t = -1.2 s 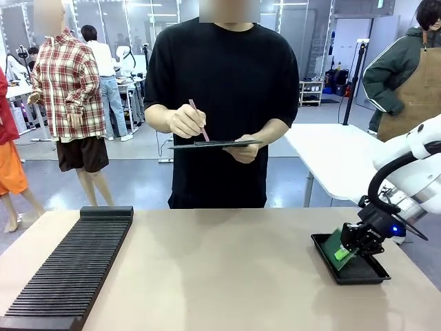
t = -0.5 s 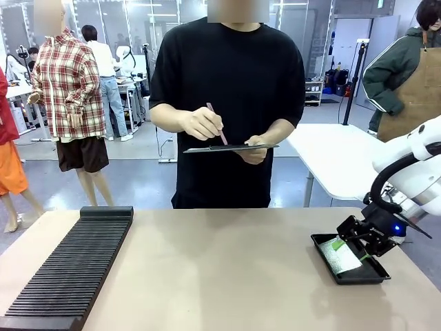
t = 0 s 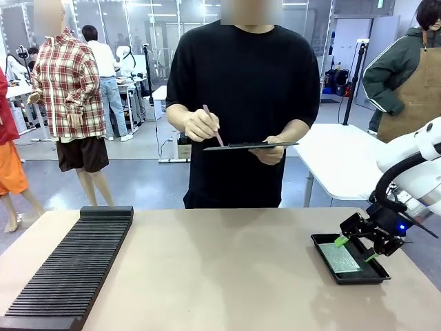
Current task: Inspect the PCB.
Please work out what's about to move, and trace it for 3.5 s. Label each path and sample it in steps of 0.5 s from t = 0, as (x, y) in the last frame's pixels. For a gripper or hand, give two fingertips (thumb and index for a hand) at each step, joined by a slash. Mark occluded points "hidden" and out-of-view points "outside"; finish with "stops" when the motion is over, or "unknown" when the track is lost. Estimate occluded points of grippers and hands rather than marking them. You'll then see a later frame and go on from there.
clipboard with white paper: (251, 146) (238, 156) (234, 151) (227, 159) (224, 163) (225, 160) (230, 154) (232, 154)
pink pen: (214, 126) (236, 132) (202, 130) (157, 121) (167, 136) (190, 129) (217, 140) (223, 141)
hand on the left: (218, 123)/(216, 130) (238, 129)/(240, 136) (204, 126)/(207, 133) (161, 117)/(165, 124) (169, 132)/(173, 138) (191, 125)/(196, 133) (225, 139)/(225, 148) (233, 141)/(232, 150)
hand on the right: (264, 141)/(249, 150) (257, 148)/(251, 159) (247, 144)/(238, 155) (242, 148)/(238, 162) (242, 151)/(239, 165) (246, 150)/(242, 161) (254, 148)/(245, 155) (256, 147)/(247, 156)
robot's right gripper: (363, 259)/(338, 245) (363, 260)/(338, 246) (363, 260)/(338, 246) (381, 243)/(358, 223) (439, 225)/(440, 188) outside stops

